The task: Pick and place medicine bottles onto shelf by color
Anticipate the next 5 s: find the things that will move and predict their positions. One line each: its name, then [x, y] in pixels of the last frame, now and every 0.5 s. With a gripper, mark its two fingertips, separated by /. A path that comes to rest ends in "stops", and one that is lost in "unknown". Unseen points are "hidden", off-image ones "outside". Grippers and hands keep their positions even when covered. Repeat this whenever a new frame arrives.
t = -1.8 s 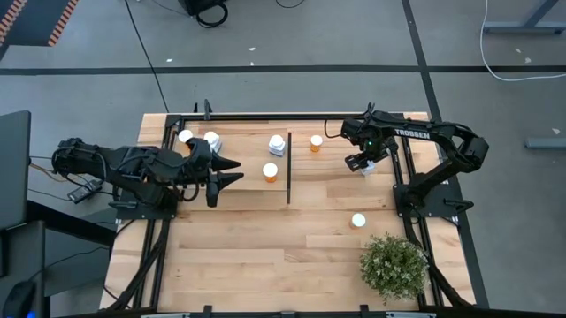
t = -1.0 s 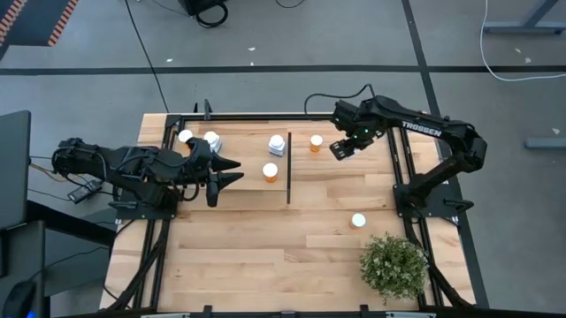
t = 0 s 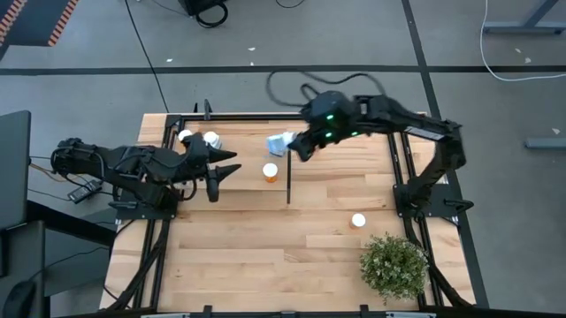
white medicine bottle: [280, 143] [254, 152] [254, 155] [254, 162] [254, 173] [255, 176] [254, 176] [254, 175] [254, 171] [248, 158] [242, 145]
robot's left gripper: [238, 154]/[242, 165] [218, 146]/[221, 155] [231, 151]/[237, 166] [241, 150]/[247, 174] [247, 159]/[250, 182] [250, 164]/[251, 186] [253, 168]/[254, 185] [253, 171]/[254, 181] [252, 168]/[253, 178] [248, 158]/[251, 167] [239, 137]/[242, 146]
robot's right gripper: [288, 148]/[296, 142] [261, 157]/[268, 149] [259, 156]/[265, 147] [265, 171]/[267, 159] [263, 179]/[264, 166] [262, 181]/[262, 168] [262, 180]/[262, 166] [262, 179]/[263, 165] [263, 177]/[264, 163] [266, 176]/[270, 158] [256, 158]/[262, 142]

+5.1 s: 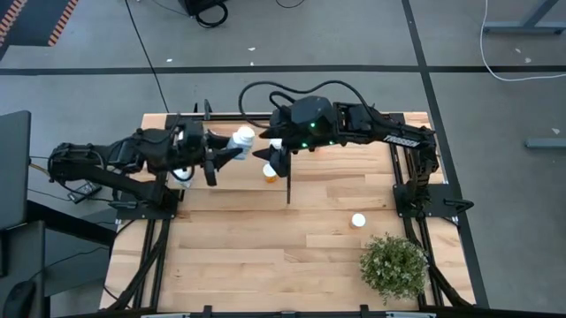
white medicine bottle: [241, 143] [237, 150] [234, 157] [238, 165] [241, 169] [245, 172] stops
robot's left gripper: [239, 140]/[242, 149] [230, 148]/[236, 155] [229, 156]/[236, 161] [236, 163]/[244, 167] [240, 168]/[250, 173] [240, 166]/[253, 173] [240, 153]/[254, 162] [262, 148]/[271, 160] [259, 158]/[260, 162] [263, 170]/[263, 170] [259, 168]/[259, 168]
robot's right gripper: [254, 154]/[260, 138] [258, 155]/[265, 139] [265, 160]/[272, 144] [275, 167]/[280, 151] [277, 169]/[281, 151] [281, 168]/[285, 151] [296, 154]/[300, 137] [303, 146]/[308, 129] [306, 148]/[312, 132] stops

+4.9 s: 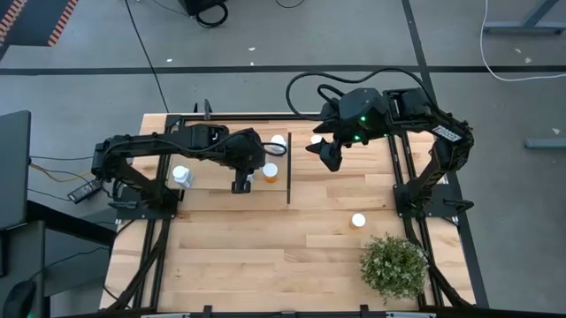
robot's left gripper: [259, 169]/[259, 169] [256, 166]/[256, 166] [252, 165]/[252, 166] [255, 160]/[255, 162] [260, 141]/[261, 142] [257, 140]/[257, 141] [254, 149]/[254, 149] [256, 146]/[256, 146] stops
robot's right gripper: [306, 149]/[314, 133] [307, 150]/[314, 133] [307, 150]/[314, 133] [307, 143]/[316, 127] [314, 113]/[327, 104] [320, 117]/[334, 110] [320, 134]/[330, 123] [318, 124]/[327, 111] [319, 144]/[322, 132] [311, 146]/[315, 131] [313, 147]/[318, 133]

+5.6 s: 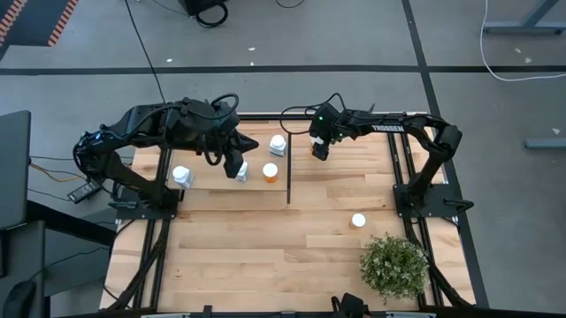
orange pill bottle: [316, 143] [316, 143] [318, 152] [322, 169] [329, 169] [318, 185] [289, 205] [270, 215] [273, 229] hidden hidden
white medicine bottle: [277, 146] [277, 146] [277, 146] [269, 154] stops
robot's left gripper: [258, 144]/[258, 145] [258, 144]/[258, 145] [258, 144]/[258, 145] [258, 144]/[258, 145] [258, 144]/[258, 145] [258, 141]/[258, 141] [257, 136]/[257, 136] [246, 129]/[246, 130] [238, 126]/[238, 128] [238, 135]/[239, 137] [239, 143]/[240, 146]
robot's right gripper: [313, 148]/[320, 135] [314, 146]/[319, 136] [316, 158]/[321, 149] [320, 188]/[327, 178] [332, 172]/[341, 164] [319, 186]/[327, 178] [293, 215]/[296, 201] [270, 221]/[273, 207] [275, 237]/[277, 223] [281, 239]/[284, 226] [282, 242]/[286, 228]

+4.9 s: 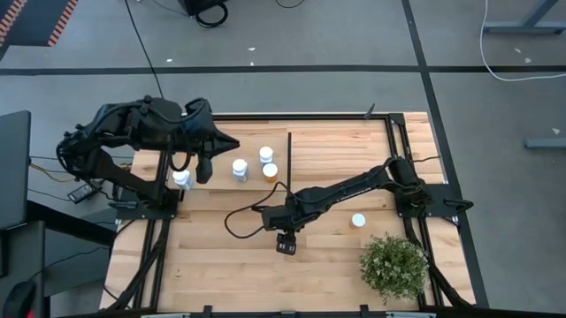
robot's left gripper: [239, 142]/[240, 145] [236, 148]/[236, 151] [241, 195]/[239, 203] [271, 225]/[264, 242] [300, 254]/[288, 270] [296, 259]/[283, 272] [295, 248]/[283, 261] [294, 252]/[282, 264] [296, 250]/[288, 262] [295, 245]/[291, 257] [302, 223]/[304, 237]
robot's right gripper: [282, 240]/[285, 226] [282, 240]/[287, 226] [308, 205]/[314, 191] [340, 187]/[347, 172] [346, 186]/[353, 171] [353, 192]/[359, 177] [355, 199]/[361, 183] stops

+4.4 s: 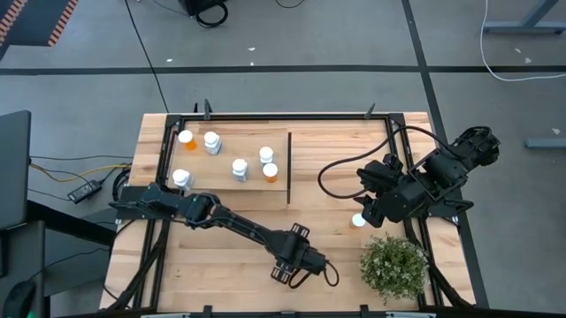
orange pill bottle: hidden hidden hidden [272, 171] [261, 175] [240, 173] [224, 175] [217, 175] [214, 170] [217, 168] [222, 160]
robot's left gripper: [295, 248]/[290, 259] [301, 230]/[301, 243] [296, 189]/[303, 202] [265, 166]/[277, 175] [263, 169]/[276, 176] [235, 159]/[247, 165] [220, 174]/[231, 178] [214, 172]/[226, 176] [209, 167]/[221, 169] [208, 165]/[224, 168] [209, 166]/[227, 170]
robot's right gripper: [355, 199]/[362, 184] [355, 199]/[361, 183] [353, 194]/[360, 177] stops

